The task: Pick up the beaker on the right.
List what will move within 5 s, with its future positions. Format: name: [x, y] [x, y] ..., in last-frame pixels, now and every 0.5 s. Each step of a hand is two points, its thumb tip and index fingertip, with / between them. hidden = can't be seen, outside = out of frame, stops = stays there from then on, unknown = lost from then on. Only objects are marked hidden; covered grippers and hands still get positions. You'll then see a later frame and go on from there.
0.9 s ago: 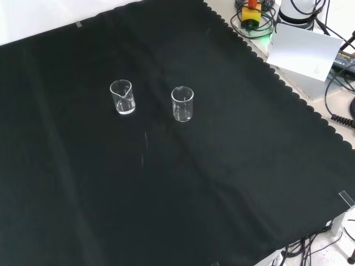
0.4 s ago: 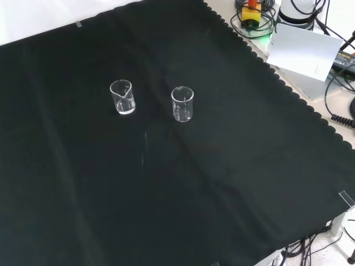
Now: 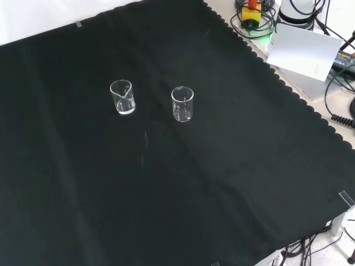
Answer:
white and black robot hand: outside outside outside [158, 37]/[115, 27] [152, 53]/[108, 46] [143, 63]/[100, 56] [139, 71]/[97, 65] [140, 78]/[98, 76] [140, 85]/[100, 85] [140, 89]/[102, 91] [139, 92]/[103, 95]

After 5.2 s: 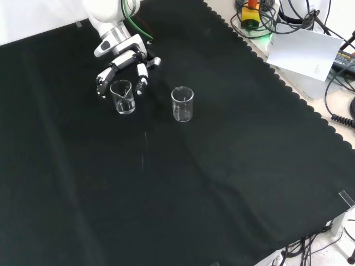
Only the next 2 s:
white and black robot hand: [139, 93]/[103, 96] [137, 95]/[104, 100] [137, 98]/[106, 103] [137, 100]/[108, 104] [140, 101]/[114, 102]

